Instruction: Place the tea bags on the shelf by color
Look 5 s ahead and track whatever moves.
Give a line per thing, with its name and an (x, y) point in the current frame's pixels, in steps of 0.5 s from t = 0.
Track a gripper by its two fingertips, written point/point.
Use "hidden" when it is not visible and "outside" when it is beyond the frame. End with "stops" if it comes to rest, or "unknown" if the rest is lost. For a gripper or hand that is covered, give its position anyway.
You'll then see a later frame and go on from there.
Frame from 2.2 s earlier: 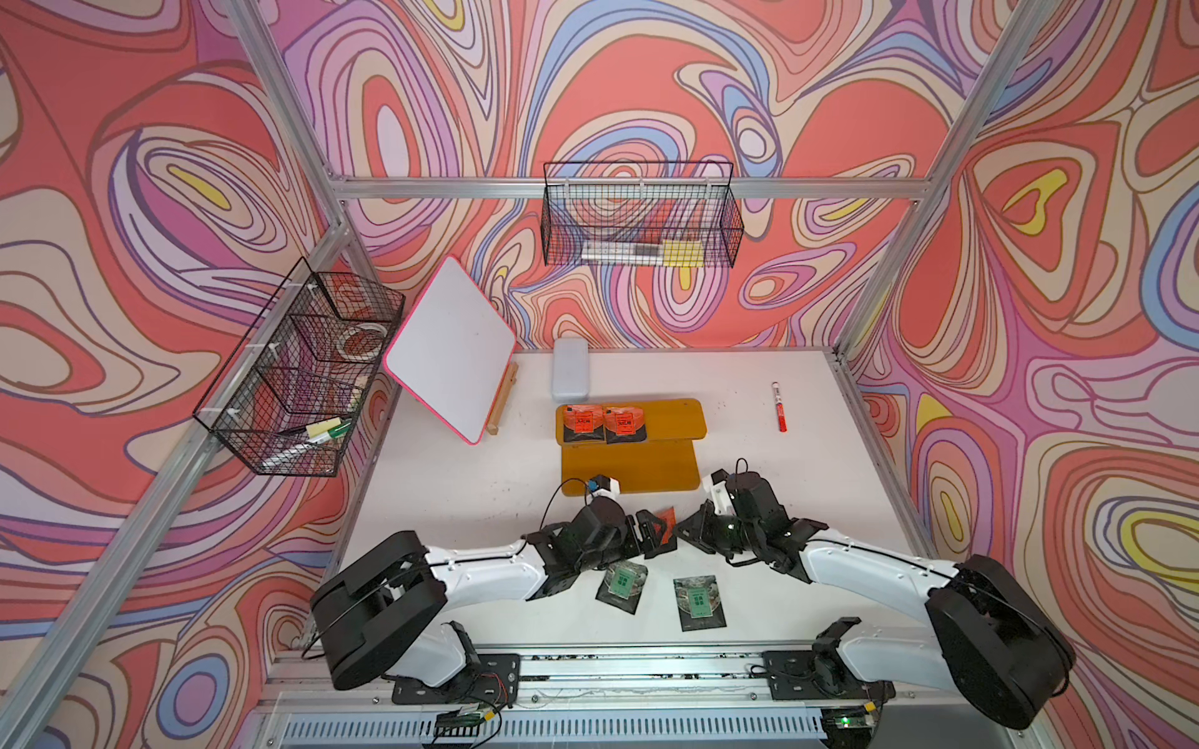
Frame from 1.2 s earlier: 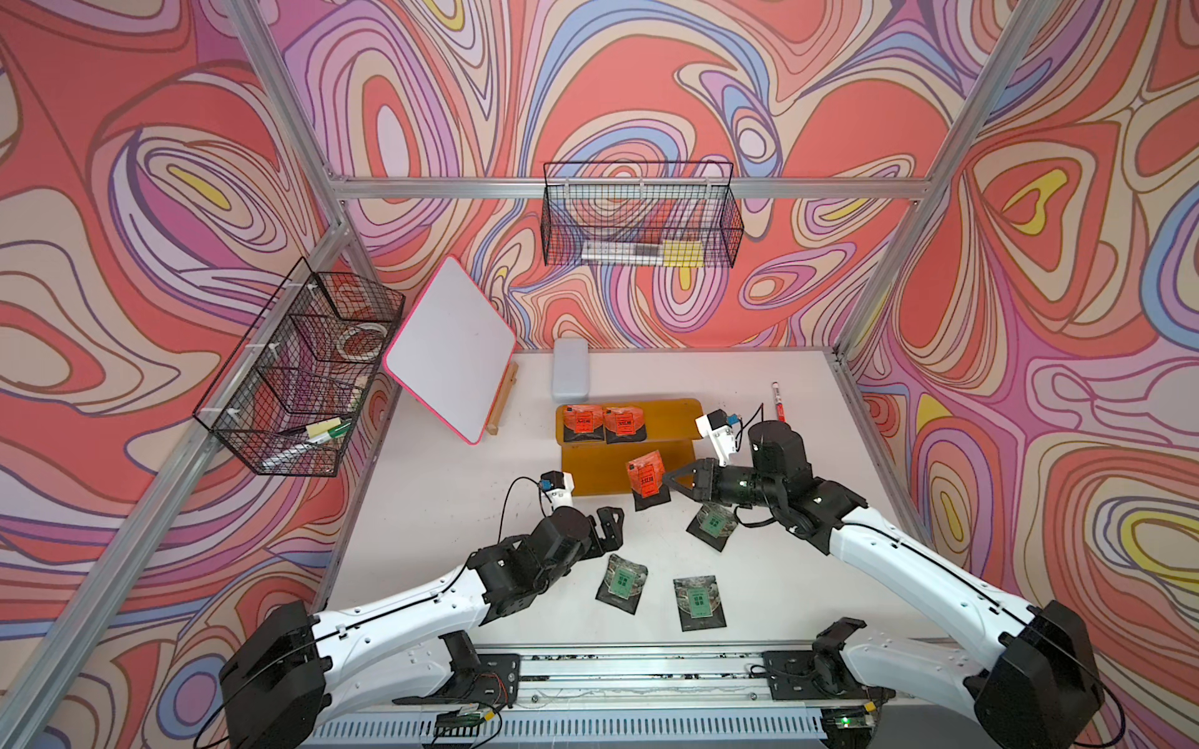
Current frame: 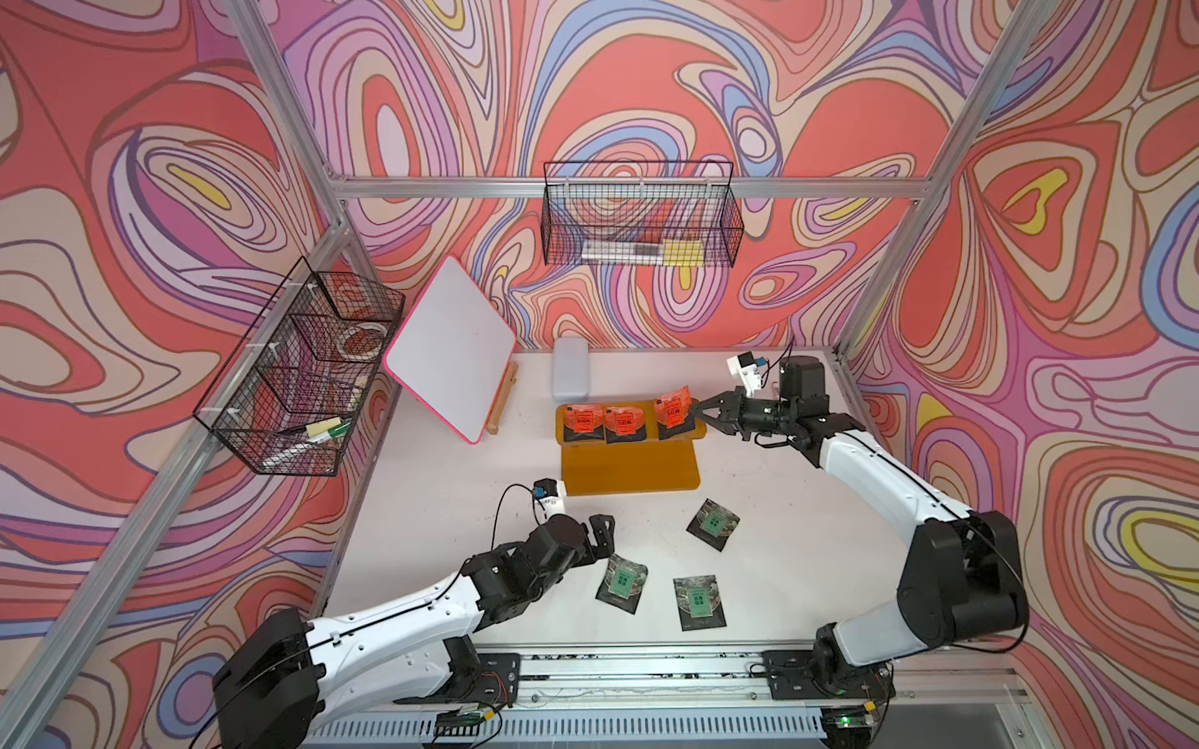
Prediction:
robot's left gripper: (570, 530)/(613, 520) (569, 531)/(611, 522) (569, 532)/(611, 523) (569, 532)/(612, 523) (569, 532)/(612, 523) (569, 532)/(612, 523) (569, 532)/(612, 523) (569, 532)/(612, 523) (568, 532)/(611, 523) (578, 547)/(622, 549) (589, 568)/(630, 572)
robot's right gripper: (690, 409)/(691, 410) (684, 407)/(685, 407) (683, 406)/(683, 407) (682, 410)/(682, 411) (682, 408)/(683, 410) (682, 409)/(683, 411) (681, 406)/(685, 411) (682, 408)/(687, 414) (684, 410)/(691, 418) (702, 432)/(713, 439) (689, 505)/(701, 508)

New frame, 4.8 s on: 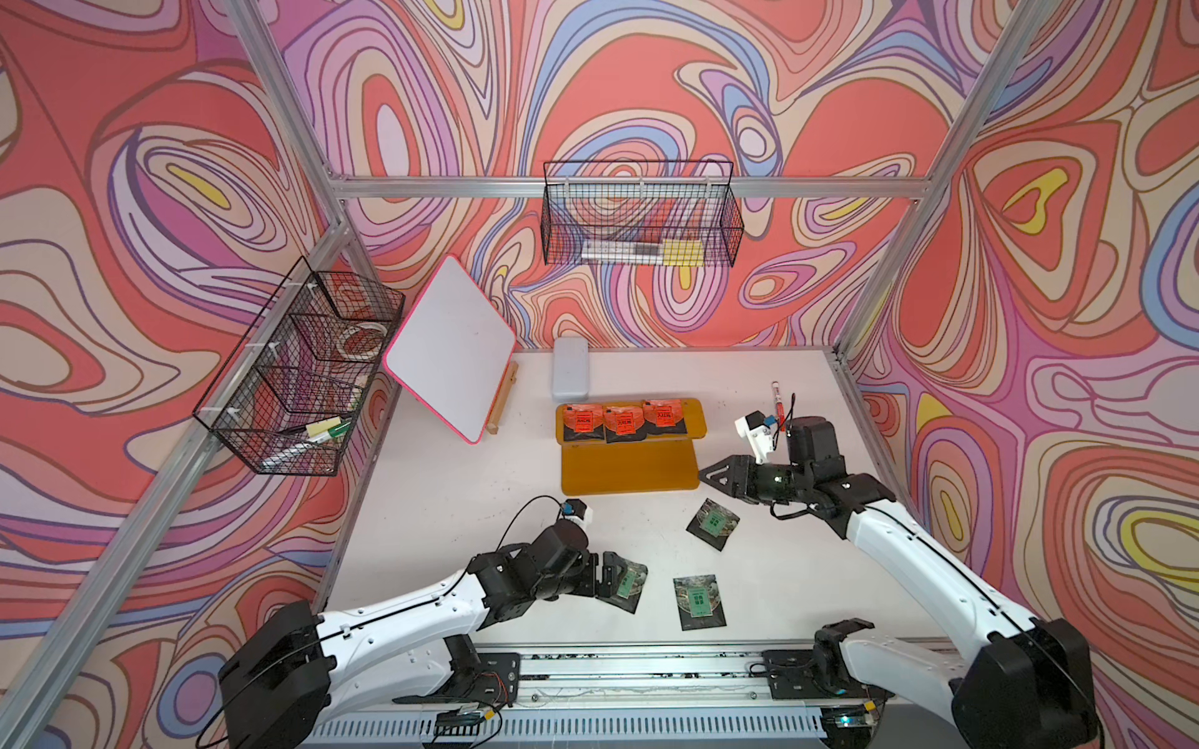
green tea bag: (699, 601) (699, 601) (699, 601) (699, 601) (693, 599) (678, 595) stops
robot's left gripper: (583, 565)/(625, 569) (599, 568)/(639, 570) (616, 565)/(655, 569) (654, 574)/(692, 580) (655, 576)/(692, 581) (651, 580)/(685, 583) (650, 590)/(680, 593) (649, 596)/(671, 598) stops
robot's right gripper: (700, 476)/(711, 481) (696, 533)/(711, 539) (716, 577)/(733, 585) (714, 594)/(731, 602) (701, 594)/(716, 601) (683, 590)/(697, 597) stops

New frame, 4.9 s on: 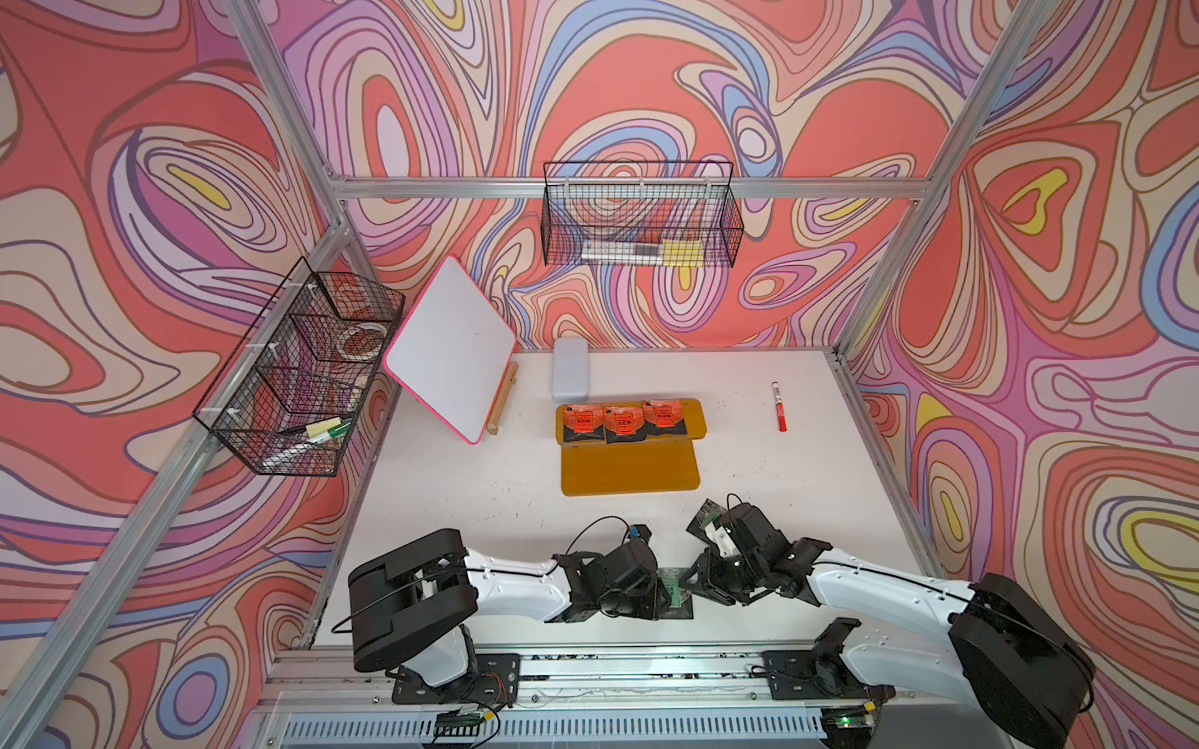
green tea bag: (671, 594) (671, 592) (671, 592) (669, 579) (658, 551) (637, 530) (634, 529) (631, 528) (631, 530) (600, 527) (581, 509)
robot's left gripper: (656, 601)/(671, 603) (657, 601)/(671, 603) (657, 600)/(672, 601) (635, 579)/(671, 580) (591, 555)/(632, 552) (589, 551)/(615, 545) (611, 532)/(623, 528) (618, 525)/(621, 525) (617, 528)/(618, 528) (590, 525)/(591, 524) (569, 507)/(571, 506)
robot's right gripper: (681, 584)/(693, 591) (679, 584)/(690, 590) (685, 587)/(687, 589) (686, 573)/(687, 574) (670, 546)/(671, 546) (652, 527)/(653, 527) (647, 522)/(648, 522) (648, 522)/(648, 523) (647, 524)/(654, 528) (664, 514)/(679, 517) (682, 505)/(701, 506)

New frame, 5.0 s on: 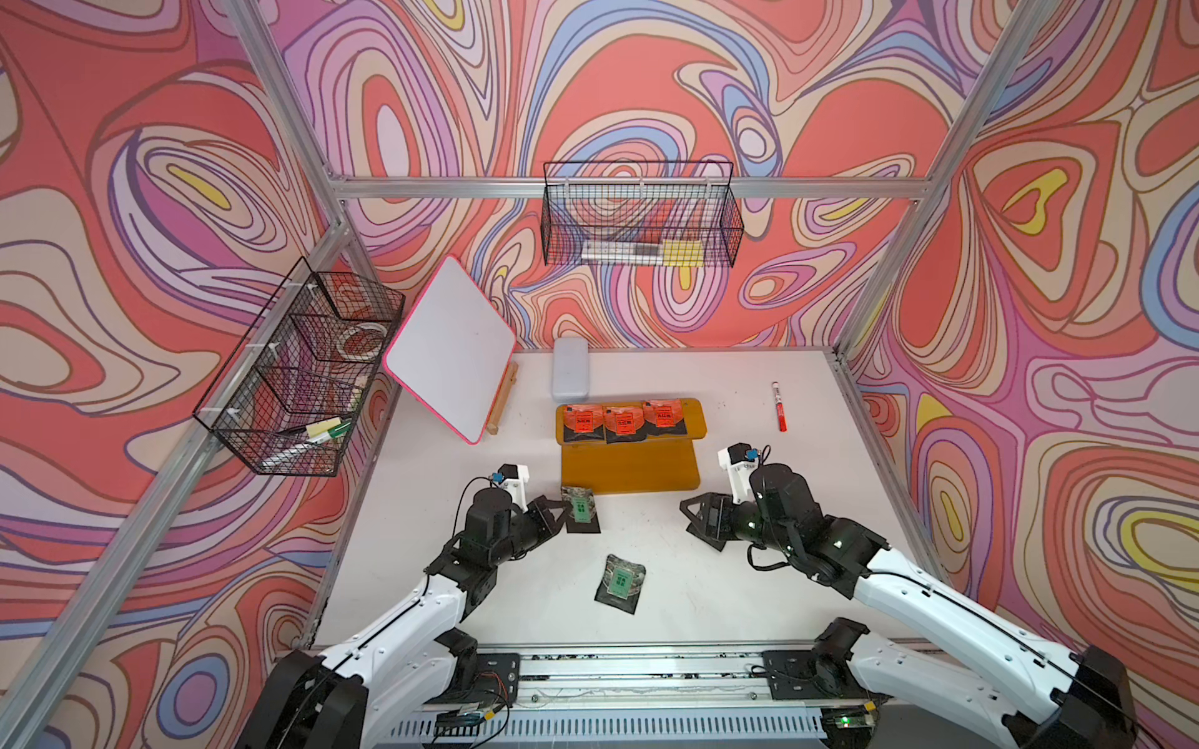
green tea bag: (581, 509) (581, 487) (579, 476) stops
robot's left gripper: (569, 507)/(571, 506) (570, 485)/(571, 484) (570, 469)/(571, 468) (569, 471)/(570, 470) (568, 473)/(569, 472) (569, 469)/(570, 468) (564, 473)/(573, 465) (554, 470)/(568, 460) (545, 499)/(562, 485) (563, 524)/(580, 514) (583, 550)/(603, 543)
robot's right gripper: (682, 505)/(701, 506) (689, 508)/(709, 509) (691, 508)/(710, 509) (692, 507)/(711, 509) (692, 507)/(711, 509) (692, 507)/(711, 509) (692, 507)/(711, 509) (689, 514)/(708, 515) (674, 540)/(691, 543) (654, 562)/(671, 564) (640, 579)/(653, 582)

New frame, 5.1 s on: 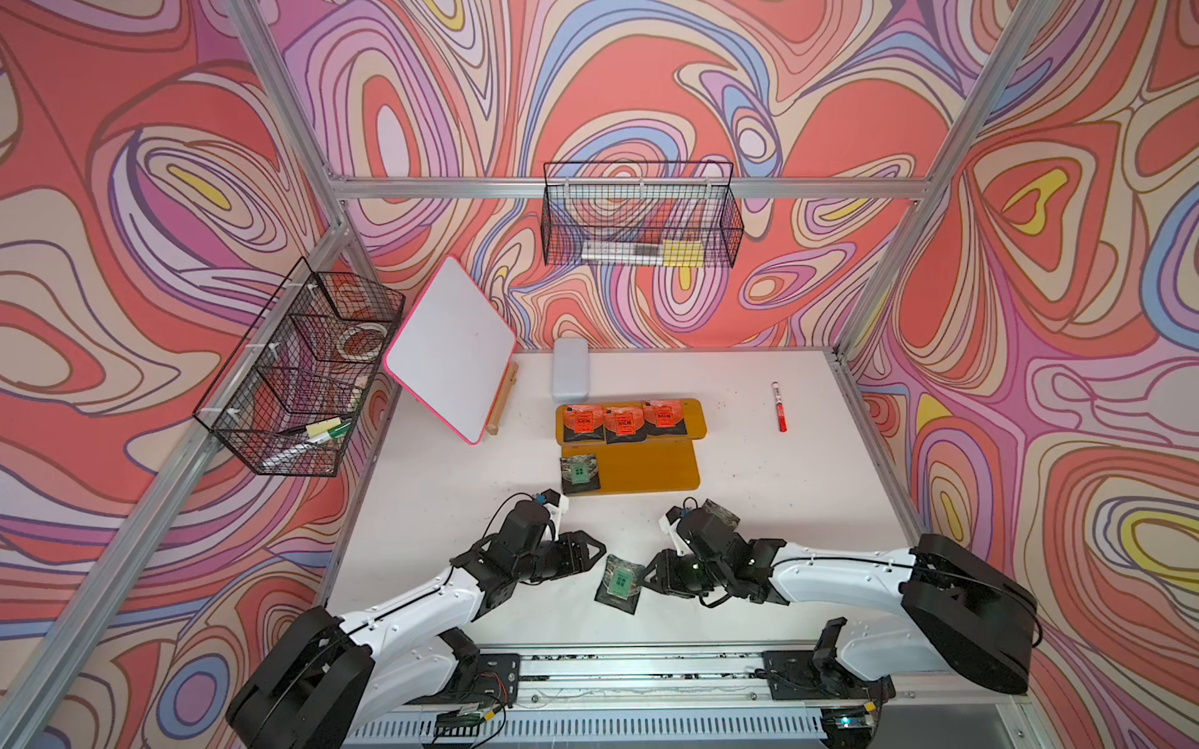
green tea bag: (622, 584) (620, 584) (614, 584) (613, 583) (613, 577) (617, 552) (628, 526) (631, 518) stops
robot's left gripper: (584, 556)/(604, 549) (589, 570)/(611, 565) (594, 570)/(613, 565) (601, 570)/(611, 568) (603, 568)/(604, 567) (609, 540)/(610, 540) (615, 514)/(616, 513) (619, 507)/(620, 506) (619, 501)/(620, 500) stops
robot's right gripper: (639, 580)/(651, 583) (633, 582)/(643, 585) (629, 578)/(637, 581) (627, 576)/(635, 579) (628, 567)/(643, 571) (651, 556)/(667, 560) (658, 548)/(669, 555) (653, 538)/(660, 544) (646, 532)/(649, 536) (648, 528)/(650, 530) (650, 525)/(650, 526)

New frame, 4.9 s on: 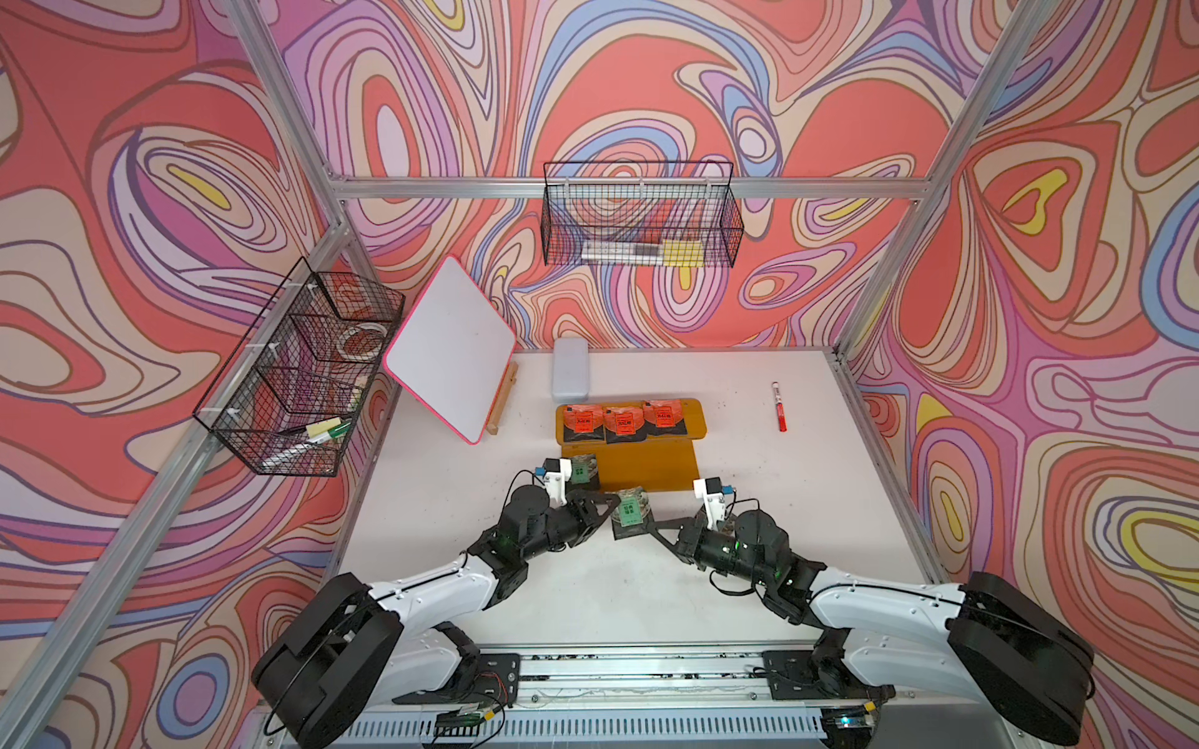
green tea bag: (631, 513) (637, 506) (633, 494) (634, 488) (633, 483) (624, 476) stops
robot's left gripper: (616, 503)/(619, 499) (612, 509)/(622, 496) (593, 512)/(612, 493) (571, 525)/(597, 507) stops
robot's right gripper: (649, 527)/(650, 528) (652, 519)/(653, 520) (648, 509)/(648, 509) (646, 498)/(647, 499) (643, 494)/(643, 495) (635, 487)/(636, 488) (629, 479)/(630, 480) (629, 481)/(630, 482) (629, 482)/(630, 483) stops

